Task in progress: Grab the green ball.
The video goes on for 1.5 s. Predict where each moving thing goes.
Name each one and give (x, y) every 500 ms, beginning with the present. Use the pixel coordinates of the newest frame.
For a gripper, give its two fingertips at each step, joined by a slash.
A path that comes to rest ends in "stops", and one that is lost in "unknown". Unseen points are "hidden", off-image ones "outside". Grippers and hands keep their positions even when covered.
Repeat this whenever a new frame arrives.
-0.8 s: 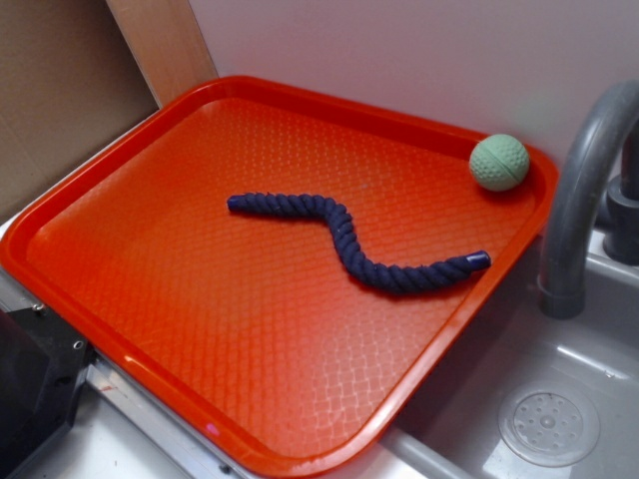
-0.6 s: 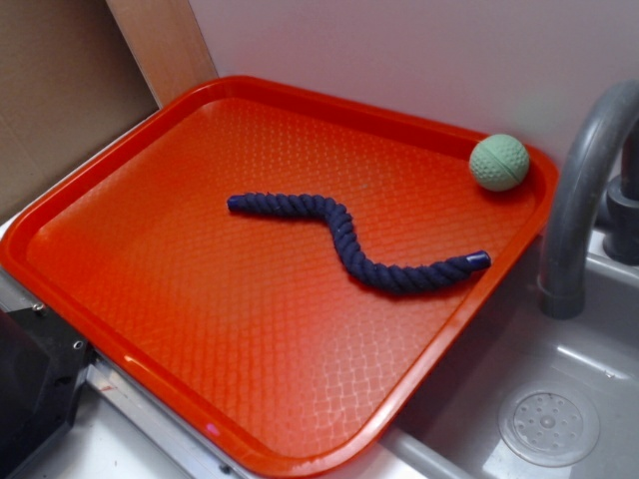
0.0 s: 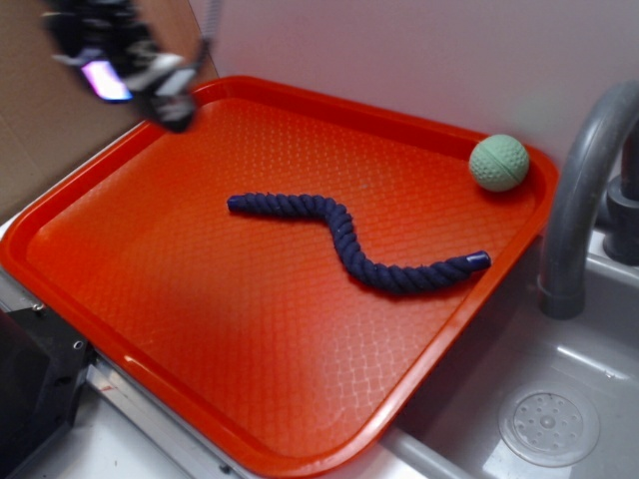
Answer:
black robot gripper: (112, 99)/(178, 127) (340, 129)/(417, 163) (430, 154)/(510, 174) (454, 174)/(522, 194)

